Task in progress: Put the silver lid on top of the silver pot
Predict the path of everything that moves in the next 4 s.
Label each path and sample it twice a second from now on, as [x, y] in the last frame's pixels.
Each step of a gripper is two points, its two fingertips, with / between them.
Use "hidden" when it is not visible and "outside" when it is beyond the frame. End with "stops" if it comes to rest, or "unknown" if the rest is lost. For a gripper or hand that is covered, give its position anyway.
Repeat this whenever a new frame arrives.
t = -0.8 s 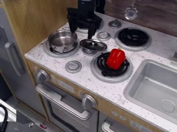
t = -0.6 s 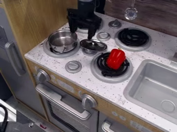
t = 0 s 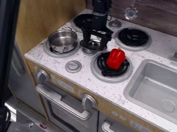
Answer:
silver lid: [93, 45] [93, 45] [93, 45] [93, 45] [89, 38] [84, 29] [77, 26] [71, 31] [64, 36]
black robot gripper: [86, 45]/[101, 50] [91, 45]/[105, 50] [90, 44]/[102, 48] [89, 43]/[98, 45] [85, 36]/[92, 38] [81, 28]/[86, 30] [75, 25]/[80, 27] [68, 31]/[73, 32] [61, 36]/[67, 37]

